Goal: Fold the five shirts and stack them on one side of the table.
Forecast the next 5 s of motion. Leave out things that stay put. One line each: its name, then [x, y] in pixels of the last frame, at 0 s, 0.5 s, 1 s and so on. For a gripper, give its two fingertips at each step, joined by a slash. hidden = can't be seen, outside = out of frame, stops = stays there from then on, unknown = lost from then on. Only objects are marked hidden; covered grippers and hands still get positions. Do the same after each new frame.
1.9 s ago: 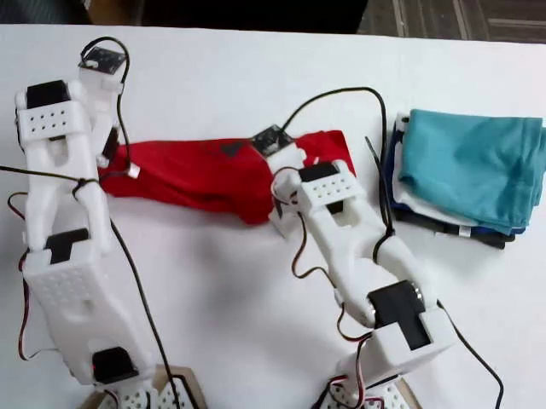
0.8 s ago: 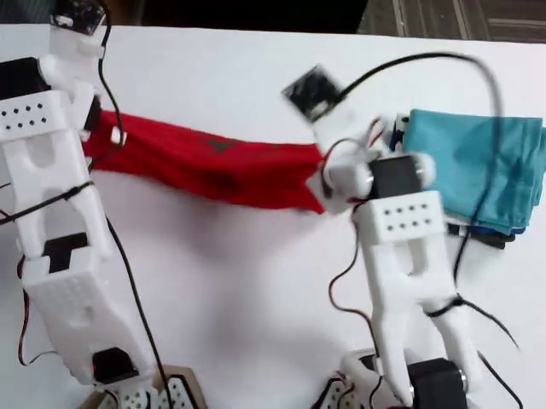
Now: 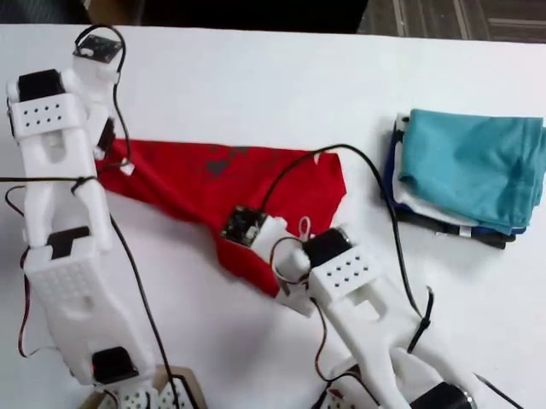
red shirt: [246, 201] [244, 202] [243, 202] [244, 195] [243, 176] [269, 162] [291, 175] [292, 190] [292, 194] stops
left gripper: [102, 156]/[107, 158] [102, 156]/[107, 159] [103, 157]/[107, 159] [107, 149]/[111, 151] [117, 124]/[122, 127] [120, 102]/[126, 105] [143, 150]/[148, 154] [167, 186]/[172, 190] [180, 184]/[185, 187] [180, 175]/[185, 179] [177, 169]/[182, 173]
right gripper: [292, 266]/[304, 248] [275, 271]/[290, 248] [269, 265]/[281, 246] [291, 229]/[295, 223] [339, 168]/[345, 162] [386, 100]/[393, 95] [403, 85]/[411, 81] [398, 101]/[406, 97] [392, 112]/[399, 107] stops

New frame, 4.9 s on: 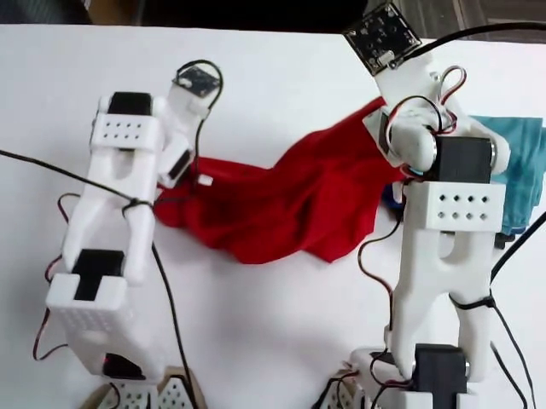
red shirt: [290, 193] [287, 193] [284, 192] [282, 191] [283, 186] [282, 219] [276, 255] [257, 191] [246, 172] [245, 181] [248, 198]
left gripper: [178, 171]/[183, 175] [171, 162]/[177, 165] [129, 130]/[136, 133] [87, 99]/[95, 101] [23, 115]/[29, 115] [0, 138]/[2, 138] [18, 153]/[21, 154] [63, 93]/[71, 95] [94, 61]/[101, 63] [112, 78]/[118, 80] [134, 107]/[139, 110]
right gripper: [392, 113]/[399, 108] [392, 113]/[399, 108] [424, 100]/[434, 95] [456, 87]/[469, 81] [501, 82]/[515, 76] [540, 140]/[544, 136] [510, 171]/[513, 167] [423, 71]/[433, 66] [375, 42]/[384, 37] [348, 65]/[355, 61] [338, 103]/[344, 99]

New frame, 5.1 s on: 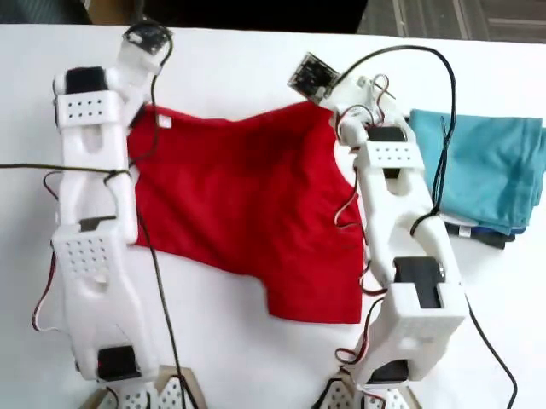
red shirt: [249, 202] [251, 208] [251, 211] [251, 215] [252, 218] [252, 210] [256, 189] [259, 216] [263, 243] [270, 266] [226, 231]
left gripper: [139, 113]/[144, 116] [142, 126]/[147, 129] [148, 147]/[154, 150] [142, 168]/[147, 171] [142, 188]/[148, 191] [126, 149]/[131, 152] [81, 114]/[87, 116] [47, 153]/[51, 155] [14, 193]/[14, 193] [0, 210]/[0, 210] [0, 153]/[5, 154]
right gripper: [336, 111]/[343, 107] [337, 125]/[344, 121] [338, 135]/[345, 131] [345, 142]/[352, 137] [346, 151]/[352, 146] [353, 131]/[360, 126] [394, 79]/[404, 74] [447, 126]/[460, 122] [499, 174]/[517, 170] [522, 198]/[540, 195] [444, 107]/[457, 101]

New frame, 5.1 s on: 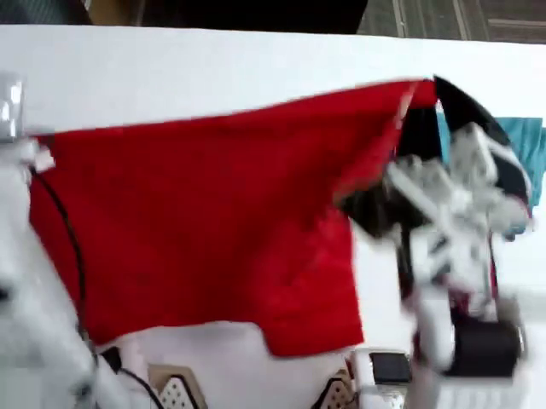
red shirt: [215, 222] [201, 244] [201, 244] [201, 244] [201, 244] [201, 244] [201, 244] [201, 242] [204, 230] [191, 228] [150, 262]
left gripper: [0, 138]/[7, 140] [82, 141]/[87, 143] [83, 143]/[88, 146] [83, 146]/[88, 149] [84, 148]/[89, 151] [83, 149]/[88, 152] [81, 150]/[86, 153] [81, 151]/[87, 154] [85, 136]/[91, 139] [70, 119]/[76, 121] [20, 136]/[25, 137]
right gripper: [424, 84]/[436, 78] [343, 124]/[351, 118] [288, 131]/[303, 122] [233, 139]/[255, 126] [208, 148]/[232, 132] [209, 153]/[232, 137] [219, 151]/[234, 141] [226, 140]/[232, 136] [257, 94]/[263, 90] [334, 49]/[342, 44] [416, 59]/[427, 53]

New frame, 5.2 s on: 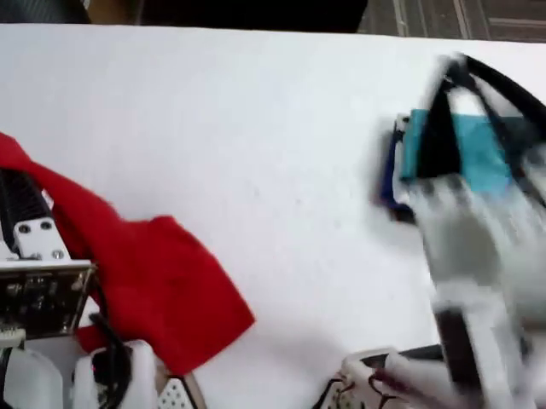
red shirt: [133, 276] [130, 273] [121, 267] [120, 267] [136, 259] [174, 239] [249, 141] [280, 158] [266, 154] [271, 221] [252, 234]
left gripper: [0, 143]/[4, 143] [21, 141]/[28, 142] [16, 126]/[23, 128] [17, 124]/[25, 126] [34, 125]/[41, 127] [75, 130]/[82, 133] [113, 67]/[120, 71] [125, 89]/[132, 92] [69, 99]/[77, 101] [12, 141]/[18, 142] [44, 130]/[52, 132]
right gripper: [449, 63]/[462, 57] [267, 160]/[286, 144] [172, 244]/[188, 219] [162, 256]/[171, 237] [201, 222]/[206, 216] [289, 146]/[295, 141] [407, 47]/[415, 43] [408, 56]/[416, 51] [410, 69]/[422, 64] [470, 140]/[485, 138] [430, 119]/[442, 115]

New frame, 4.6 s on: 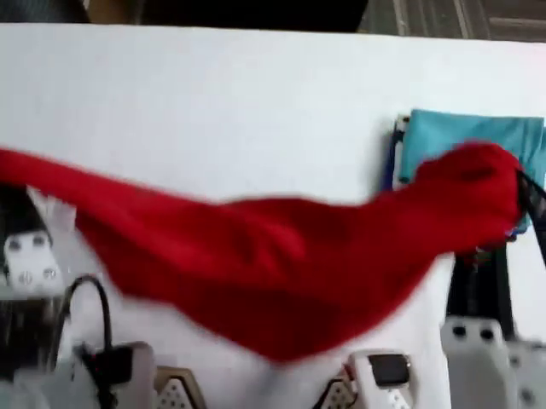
red shirt: [277, 256] [246, 228] [236, 222] [239, 228] [242, 233] stops
left gripper: [0, 159]/[4, 160] [55, 123]/[64, 125] [103, 114]/[109, 117] [120, 145]/[125, 148] [124, 168]/[129, 171] [128, 178]/[133, 181] [134, 180]/[139, 183] [134, 181]/[139, 184] [130, 182]/[135, 186] [125, 183]/[130, 187] [125, 183]/[130, 187]
right gripper: [499, 172]/[515, 170] [413, 106]/[423, 101] [335, 127]/[342, 123] [326, 156]/[337, 151] [322, 176]/[348, 165] [310, 190]/[336, 177] [300, 192]/[325, 179] [302, 192]/[327, 183] [292, 198]/[313, 188] [300, 199]/[311, 193] [310, 194]/[316, 191]

